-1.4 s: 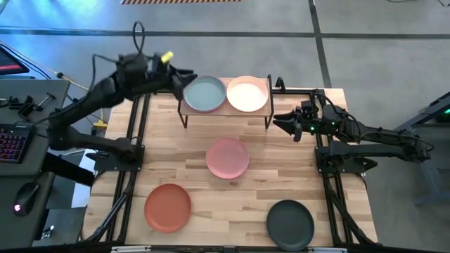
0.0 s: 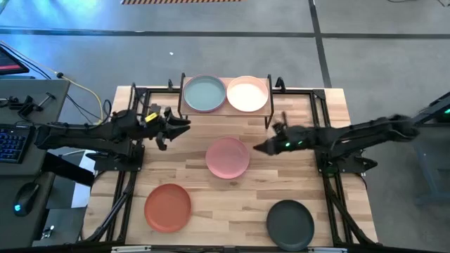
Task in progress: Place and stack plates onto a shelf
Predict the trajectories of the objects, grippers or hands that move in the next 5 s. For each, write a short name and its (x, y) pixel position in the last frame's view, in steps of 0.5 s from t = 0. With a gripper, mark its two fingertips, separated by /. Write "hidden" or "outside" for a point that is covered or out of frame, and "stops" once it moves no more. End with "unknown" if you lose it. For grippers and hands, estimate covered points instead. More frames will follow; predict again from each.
pink plate: (228, 158) (229, 164) (231, 170) (232, 176) (245, 173) (247, 148) (248, 126) (249, 106) (249, 93) (247, 96) (247, 97)
robot's left gripper: (191, 122)/(190, 126) (179, 114)/(178, 118) (179, 114)/(178, 118) (178, 111)/(177, 115) (177, 109)/(177, 114) (177, 108)/(177, 113) stops
robot's right gripper: (253, 148)/(256, 147) (245, 155)/(252, 154) (244, 158)/(250, 158) (248, 163)/(248, 163) (258, 156)/(259, 156) (267, 142)/(267, 142) (266, 87)/(266, 87) (265, 82)/(265, 82) (267, 83)/(267, 83) (266, 94)/(271, 93) (272, 97)/(277, 94)

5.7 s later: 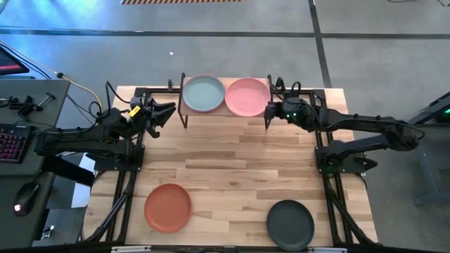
terracotta plate: (167, 208) (167, 208) (167, 208) (167, 208) (167, 208) (167, 208) (167, 208) (167, 208) (167, 209) (181, 166) (195, 123)
robot's left gripper: (176, 104)/(176, 107) (176, 104)/(176, 107) (177, 108)/(176, 111) (185, 121)/(185, 126) (187, 122)/(187, 127) (183, 177)/(182, 183) (168, 184)/(165, 189) (156, 183)/(157, 189) (159, 188)/(159, 189) (162, 193)/(162, 193) (186, 116)/(186, 116)
robot's right gripper: (268, 102)/(268, 102) (265, 106)/(265, 106) (257, 120)/(257, 120) (252, 141)/(252, 141) (252, 145)/(252, 145) (254, 147)/(254, 147) (256, 148)/(256, 148) (256, 147)/(256, 147) (257, 147)/(257, 147) (257, 147)/(257, 147) (256, 143)/(256, 143)

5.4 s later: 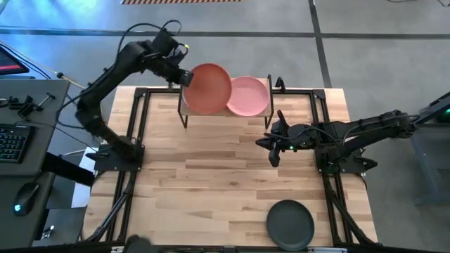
robot's left gripper: (187, 82)/(187, 82) (182, 83)/(182, 83) (185, 81)/(187, 82) (180, 73)/(185, 75) (188, 84)/(190, 88) (193, 114)/(194, 119) (193, 114)/(194, 120) (194, 116)/(195, 122) (194, 116)/(195, 121) (195, 120)/(195, 126) (195, 120)/(195, 125)
robot's right gripper: (256, 143)/(256, 143) (256, 140)/(256, 140) (257, 137)/(257, 137) (255, 135)/(255, 135) (250, 124)/(250, 124) (249, 125)/(250, 121) (249, 125)/(250, 121) (249, 123)/(250, 118) (249, 123)/(250, 118) (267, 164)/(268, 159) (300, 207)/(303, 203)

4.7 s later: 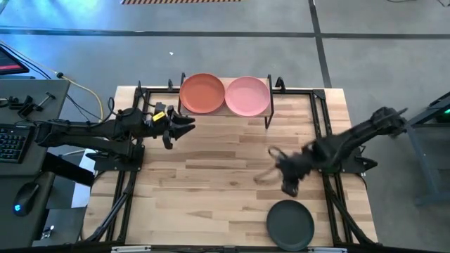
dark green plate: (290, 225) (290, 225) (290, 225) (291, 223) (291, 222) (283, 218) (268, 195) (253, 166) (245, 130) (246, 92) (247, 93)
robot's left gripper: (195, 120)/(195, 125) (195, 120)/(195, 125) (195, 119)/(195, 124) (195, 119)/(195, 124) (195, 119)/(195, 124) (191, 113)/(190, 118) stops
robot's right gripper: (283, 186)/(285, 181) (305, 206)/(310, 202) (300, 204)/(305, 202) (301, 207)/(305, 204) (301, 204)/(302, 204) (302, 209)/(302, 208) (283, 185)/(283, 185) (273, 153)/(273, 153) (264, 118)/(264, 118) (265, 84)/(265, 84) (267, 85)/(267, 85)

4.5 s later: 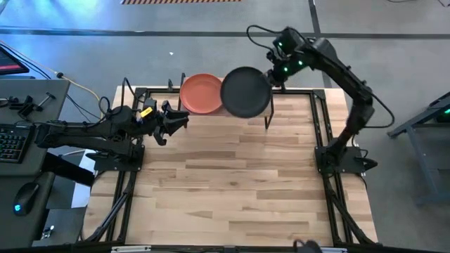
robot's left gripper: (190, 113)/(189, 119) (190, 113)/(189, 118) (190, 113)/(189, 118) (190, 113)/(189, 118) (190, 113)/(189, 118) (189, 111)/(189, 116) (189, 109)/(189, 115) (189, 111)/(189, 116) (189, 123)/(188, 129) (189, 120)/(188, 126) (177, 114)/(176, 120)
robot's right gripper: (265, 84)/(265, 84) (267, 85)/(267, 85) (266, 86)/(266, 86) (263, 90)/(267, 88) (269, 90)/(277, 85) (277, 86)/(284, 81) (274, 111)/(275, 107) (267, 121)/(265, 113) stops

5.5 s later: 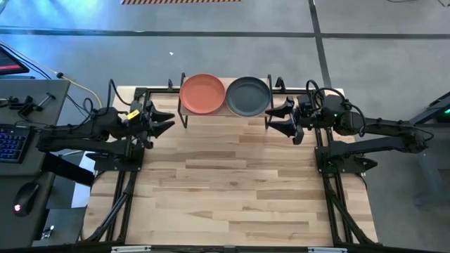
robot's left gripper: (176, 116)/(175, 122) (177, 120)/(177, 125) (168, 119)/(168, 126) (168, 122)/(167, 127) (173, 127)/(172, 131) (177, 132)/(177, 137) stops
robot's right gripper: (268, 123)/(266, 113) (268, 124)/(266, 112) (268, 123)/(266, 112) (267, 118)/(266, 108) (266, 119)/(266, 110) (266, 120)/(266, 111) (270, 130)/(269, 122) (284, 139)/(284, 139) (281, 144)/(281, 144) (277, 143)/(277, 143) (277, 145)/(277, 145)

